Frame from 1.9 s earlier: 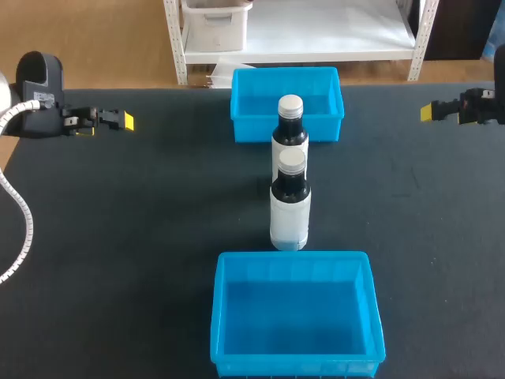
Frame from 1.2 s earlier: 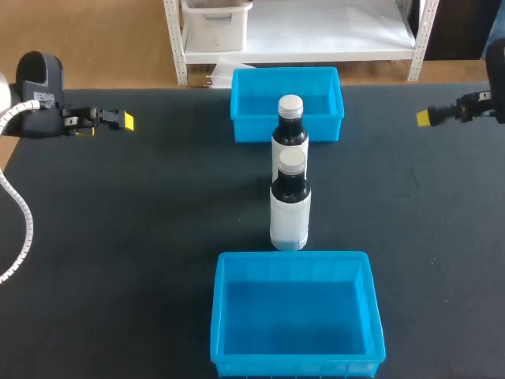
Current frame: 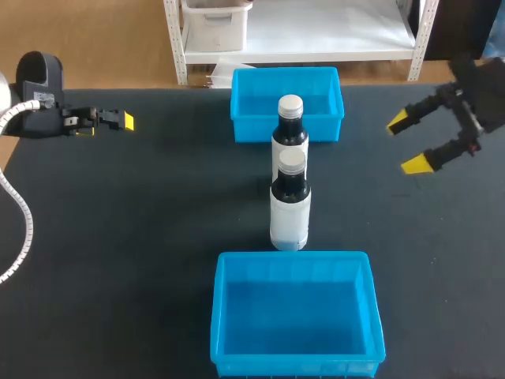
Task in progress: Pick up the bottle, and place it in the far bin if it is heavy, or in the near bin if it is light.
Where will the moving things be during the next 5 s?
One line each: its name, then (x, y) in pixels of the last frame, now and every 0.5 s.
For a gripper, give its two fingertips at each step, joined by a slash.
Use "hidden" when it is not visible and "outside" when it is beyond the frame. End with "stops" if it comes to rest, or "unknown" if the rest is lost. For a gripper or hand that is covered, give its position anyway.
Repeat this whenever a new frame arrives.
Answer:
dark bottle with white label and cap: (290, 202) (290, 202) (290, 202) (290, 202) (290, 202) (291, 200) (292, 187) (294, 174) (294, 190) (287, 246) (276, 272)
robot's right gripper: (401, 168)/(387, 133) (347, 186)/(338, 148) (320, 194)/(314, 156) (298, 199)/(293, 161) (286, 201)/(281, 164) (284, 196)/(281, 170) (282, 190)/(281, 173) (286, 159)/(284, 140) (288, 176)/(281, 152) (283, 240)/(272, 213) (267, 266)/(255, 241)

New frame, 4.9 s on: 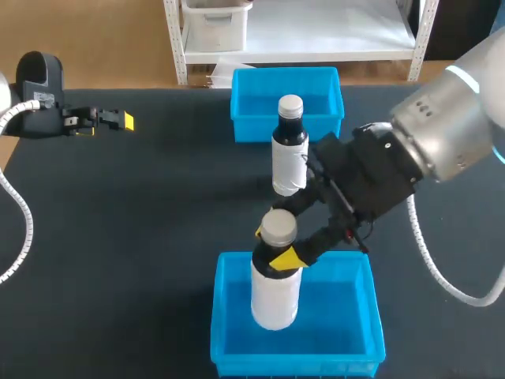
dark bottle with white label and cap: (276, 272) (273, 276) (270, 280) (267, 284) stops
robot's right gripper: (271, 264)/(259, 238) (260, 269)/(249, 245) (260, 275)/(248, 253) (262, 278)/(249, 254) (292, 260)/(274, 215) (346, 186)/(342, 148) (331, 142)/(331, 109) (309, 133)/(307, 103) (293, 137)/(288, 108) (285, 141)/(281, 111) (283, 136)/(280, 120)

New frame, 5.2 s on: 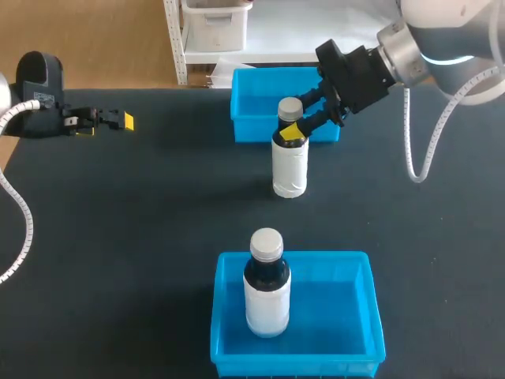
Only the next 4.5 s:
dark bottle with white label and cap: (290, 150) (300, 136) (323, 139) (341, 180) (346, 233) (342, 265) (334, 276) (331, 280) stops
robot's right gripper: (282, 135)/(280, 121) (292, 119)/(289, 104) (320, 107)/(313, 90) (337, 171)/(326, 150) (347, 234)/(335, 208) (342, 257)/(330, 231) (332, 267)/(320, 243) (330, 270)/(318, 246) (328, 276)/(317, 252) (334, 288)/(312, 240)

